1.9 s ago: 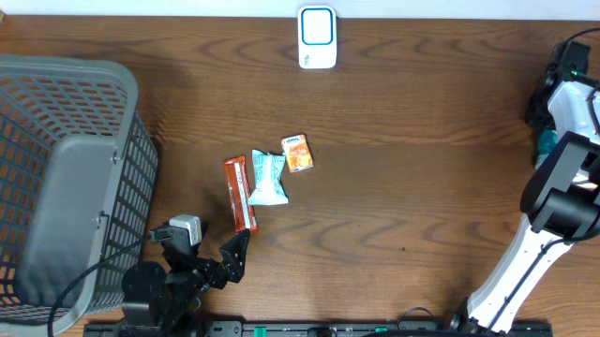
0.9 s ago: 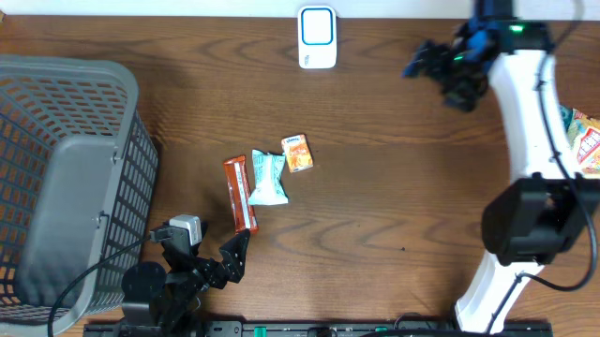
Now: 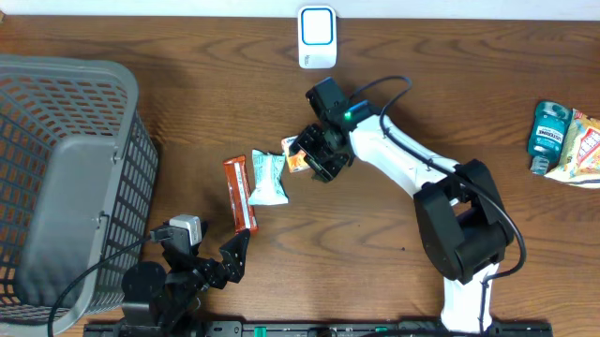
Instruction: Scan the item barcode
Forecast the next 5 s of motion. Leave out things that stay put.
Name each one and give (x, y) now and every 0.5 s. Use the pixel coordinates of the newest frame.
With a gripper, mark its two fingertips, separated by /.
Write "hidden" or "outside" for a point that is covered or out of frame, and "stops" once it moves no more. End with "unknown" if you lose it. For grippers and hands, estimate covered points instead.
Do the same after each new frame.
small orange tissue pack: (297, 153) (298, 153) (296, 156) (313, 186) (320, 217) (316, 223) (310, 224) (314, 198) (338, 186) (369, 187) (359, 158)
robot's right gripper: (292, 155)/(311, 174) (301, 151)/(312, 169) (302, 161)/(302, 161) (325, 189)/(325, 189) (331, 223)/(331, 223) (326, 239)/(326, 239) (317, 228)/(317, 228) (322, 197)/(322, 197) (346, 181)/(346, 181) (385, 183)/(385, 183) (374, 140)/(374, 140)

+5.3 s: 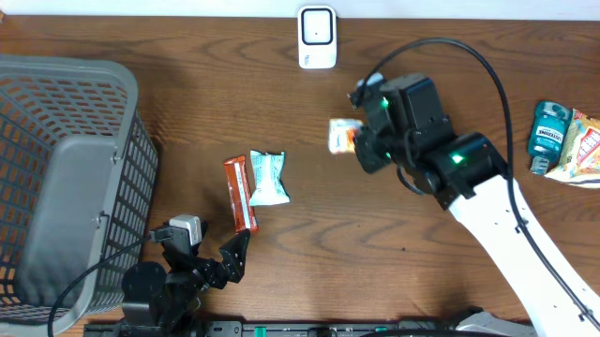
small orange tissue pack: (347, 136) (319, 60) (318, 58) (317, 56) (330, 67) (401, 114) (473, 115) (561, 173) (549, 183) (539, 190) hidden
robot's right gripper: (359, 129)/(359, 129) (331, 53)/(331, 53) (338, 25)/(338, 25) (328, 17)/(328, 17) (337, 62)/(337, 62) (408, 114)/(408, 114) (510, 119)/(510, 119) (571, 166)/(579, 171) (548, 140)/(589, 171) (521, 81)/(561, 114) (346, 99)/(390, 104)

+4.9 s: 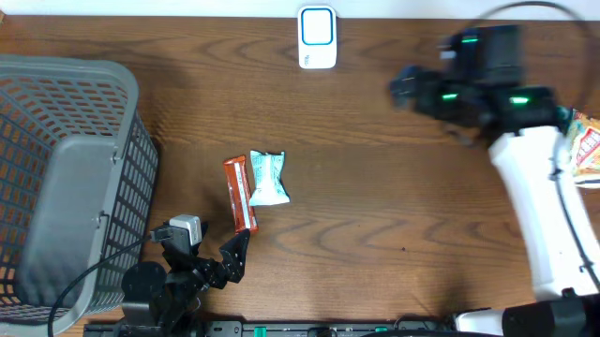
pale teal wipes packet: (268, 178) (268, 178) (267, 179) (267, 180) (296, 173) (345, 161) (357, 178) (365, 181) (347, 162) (330, 143) (320, 131)
robot's right gripper: (383, 89)/(426, 100) (275, 141)/(313, 135) (267, 166)/(292, 160) (263, 173)/(283, 168) (274, 178)/(274, 178) (346, 152)/(346, 152) (359, 168)/(359, 168) (365, 171)/(365, 171) (360, 168)/(360, 168) (337, 138)/(337, 138) (315, 102)/(315, 102)

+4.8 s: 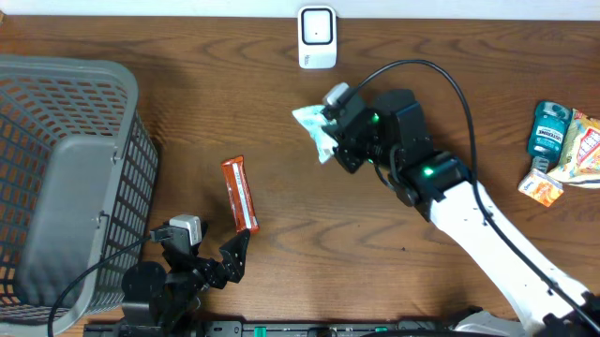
pale teal wipes packet: (320, 131) hidden hidden (328, 19) (419, 28) (507, 72) (519, 101) (512, 107) stops
robot's right gripper: (326, 124)/(326, 124) (313, 56)/(313, 56) (318, 12)/(318, 12) (317, 11)/(317, 11) outside (526, 95)/(526, 95) (463, 84)/(509, 74) (278, 144)/(302, 129) (222, 165)/(226, 162) (244, 200)/(244, 200) (237, 196)/(238, 195)

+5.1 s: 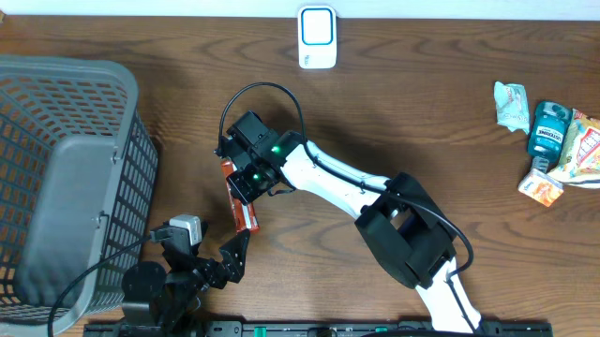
red wrapped snack bar: (240, 195) (250, 195) (303, 172) (335, 158) (335, 158) (334, 158) (312, 170) (282, 188) (282, 188) (282, 188) (291, 197)
robot's right gripper: (234, 194)/(236, 193) (252, 197)/(252, 197) (332, 155)/(336, 154) (305, 160)/(325, 155) (317, 164)/(335, 161) (327, 166)/(329, 166) (310, 191)/(310, 191) (294, 184)/(295, 184) (280, 197)/(280, 197) (268, 190)/(268, 190) (291, 222)/(291, 222)

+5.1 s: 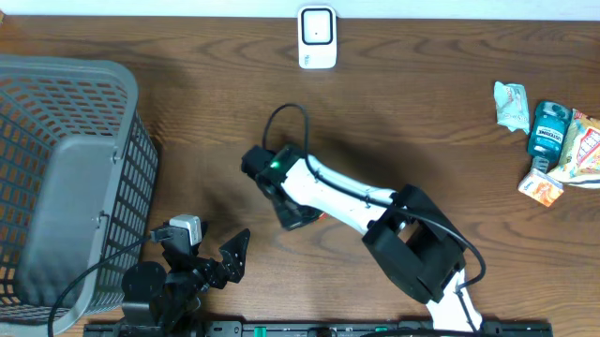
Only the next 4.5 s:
red wrapped snack bar: (294, 199) (296, 190) hidden (307, 191) (323, 187) (328, 197) (315, 208) (312, 210) (314, 212) (322, 220)
robot's right gripper: (308, 217)/(308, 217) (300, 191)/(314, 183) (290, 197)/(305, 180) (312, 205)/(322, 194) (331, 186)/(334, 182) (316, 209)/(316, 209) (312, 209)/(327, 197) (306, 222)/(318, 203) (315, 220)/(325, 206) (326, 229)/(337, 213)

